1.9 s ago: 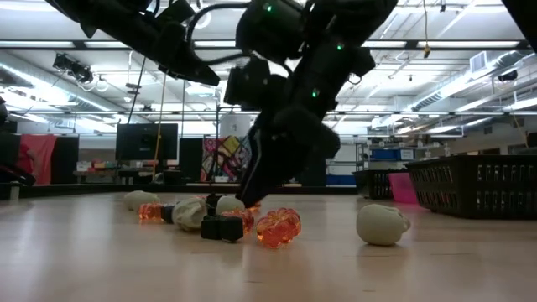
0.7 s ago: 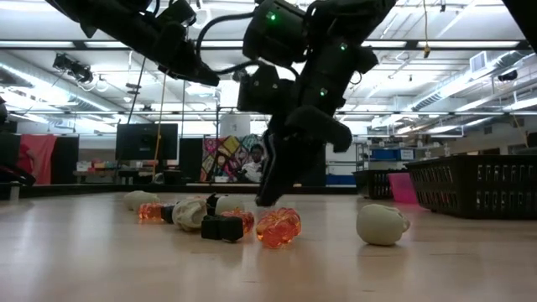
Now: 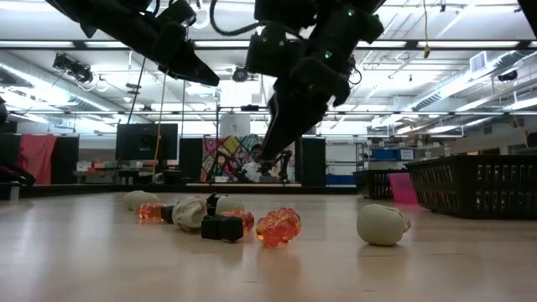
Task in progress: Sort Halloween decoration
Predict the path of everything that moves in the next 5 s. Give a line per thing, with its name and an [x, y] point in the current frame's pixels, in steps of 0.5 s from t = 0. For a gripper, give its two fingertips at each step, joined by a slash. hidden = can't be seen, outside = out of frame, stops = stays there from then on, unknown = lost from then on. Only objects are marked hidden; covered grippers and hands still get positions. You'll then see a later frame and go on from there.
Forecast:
translucent orange pumpkin: [268, 157] [283, 109] [302, 102] [329, 102] [369, 114] [393, 119] [402, 119] [408, 125] [415, 135] hidden hidden
robot's right gripper: [265, 156]/[263, 156] [280, 109]/[278, 111] [301, 90]/[299, 93] [324, 103]/[322, 104] [374, 120]/[372, 120] [399, 122]/[397, 122] [406, 122]/[404, 121] [404, 122]/[402, 121] [421, 156]/[419, 153] [424, 187]/[422, 184] [425, 200]/[423, 196]

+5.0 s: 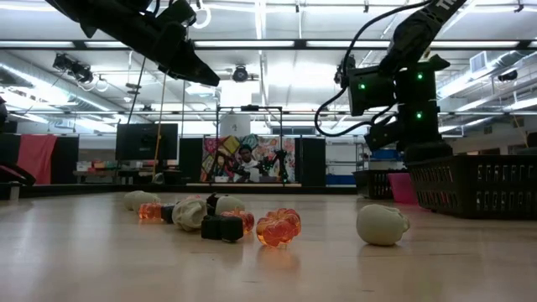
robot's left gripper: [217, 83]/[218, 82] [217, 83]/[218, 82] [217, 83]/[218, 82] [217, 83]/[218, 82] [217, 83]/[218, 82] [217, 82]/[219, 81] [217, 82]/[219, 81] [219, 78]/[219, 72] [210, 61]/[204, 48] [200, 47]/[192, 28] [216, 52]/[210, 31]
robot's right gripper: [425, 200]/[423, 196] [424, 200]/[422, 197] [425, 201]/[422, 196] [419, 188]/[418, 184] [384, 153]/[384, 151] [341, 132]/[340, 133] [302, 95]/[301, 103] [295, 83]/[293, 92] [290, 75]/[282, 87] [365, 94]/[326, 108] [420, 188]/[354, 180]

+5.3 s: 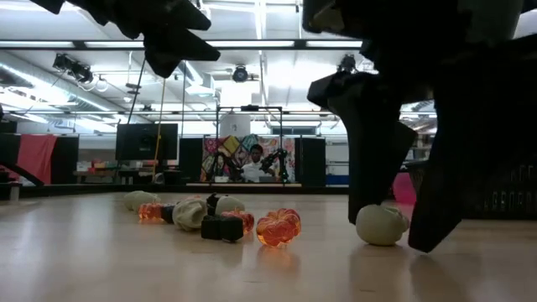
white toy skull: [383, 225] [390, 227] [385, 212] [382, 167] [378, 121] [371, 110] [363, 99] [358, 97] [358, 109] [362, 121] [366, 133]
robot's right gripper: [415, 244]/[360, 221] [401, 254]/[371, 243] [393, 224]/[372, 218] [385, 162]/[372, 160] [388, 130]/[376, 130] [378, 106]/[370, 107] [369, 97]/[363, 98] [362, 103]/[359, 103] [360, 112]/[358, 112] [359, 121]/[358, 121] [367, 137]/[367, 137]

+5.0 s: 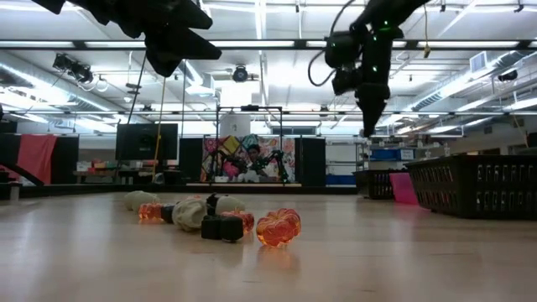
robot's left gripper: [217, 50]/[211, 28] [217, 50]/[211, 28] [217, 50]/[211, 28] [217, 50]/[211, 28] [218, 51]/[213, 30] [218, 51]/[213, 29] [220, 48]/[215, 26] [221, 50]/[218, 30] [219, 55]/[216, 36] [217, 59]/[213, 41] [214, 64]/[211, 46]
robot's right gripper: [367, 137]/[367, 137] [379, 172]/[380, 171] [391, 189]/[391, 188] [388, 190]/[389, 188] [370, 160]/[370, 158] [339, 133]/[338, 132] [309, 108]/[308, 110] [298, 86]/[295, 92] [262, 120]/[257, 124] [231, 174]/[227, 170] [218, 199]/[215, 190]

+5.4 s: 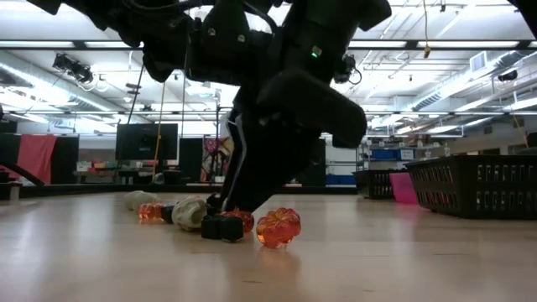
white toy skull: hidden hidden [255, 208] [269, 206] [291, 195] [318, 169] [341, 136] [356, 125] [368, 128] [378, 133] [370, 150]
robot's right gripper: [230, 219]/[226, 206] [235, 222]/[231, 214] [243, 222]/[239, 216] [262, 217]/[257, 211] [282, 213]/[275, 208] [312, 175]/[305, 170] [338, 144]/[330, 141] [353, 116]/[347, 113] [371, 119]/[368, 115] [373, 141]/[374, 137] [367, 159]/[370, 157]

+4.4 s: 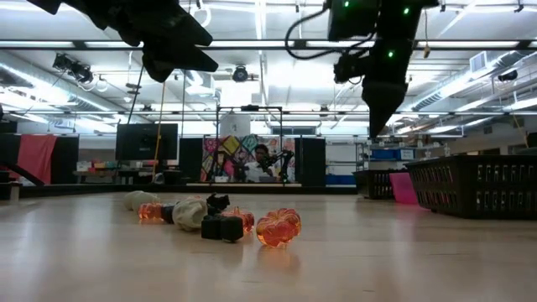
white toy skull: [378, 131] [370, 150] hidden hidden hidden hidden hidden hidden hidden hidden hidden
robot's right gripper: [373, 137]/[374, 134] [367, 154]/[370, 152] [380, 181]/[384, 179] [383, 189]/[387, 187] [372, 179]/[378, 176] [330, 119]/[333, 118] [298, 123]/[296, 128] [266, 159]/[255, 164] [270, 203]/[256, 195] [290, 247]/[272, 230] [283, 246]/[272, 234]

